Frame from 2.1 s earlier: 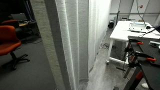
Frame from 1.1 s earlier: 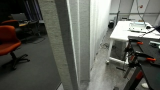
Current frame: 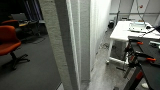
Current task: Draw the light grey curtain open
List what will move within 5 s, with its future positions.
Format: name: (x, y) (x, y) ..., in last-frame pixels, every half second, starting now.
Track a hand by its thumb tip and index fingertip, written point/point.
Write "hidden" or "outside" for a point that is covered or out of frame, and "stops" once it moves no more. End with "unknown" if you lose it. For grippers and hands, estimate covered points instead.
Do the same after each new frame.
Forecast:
human hand: outside outside outside outside outside outside outside outside (159, 26)/(158, 28) (157, 26)/(155, 28) (156, 26)/(153, 28)

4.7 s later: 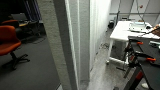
light grey curtain: (76, 37) (75, 37) (74, 37) (74, 37) (75, 37) (76, 37) (79, 36) (82, 36) (82, 36) (85, 35) (90, 33)
human hand: (156, 26)/(153, 28) (156, 26)/(153, 28) (157, 25)/(154, 27) (159, 23)/(157, 25) (155, 21)/(153, 23) (150, 20)/(148, 22) (145, 20)/(142, 21) (143, 19)/(140, 21) (146, 19)/(143, 20) (153, 17)/(151, 19) outside

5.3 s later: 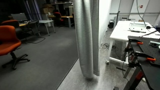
light grey curtain: (92, 33) (94, 31) (96, 30) (93, 32) (89, 34) (84, 35) (90, 35) (94, 35) (95, 34) (92, 34) (90, 34)

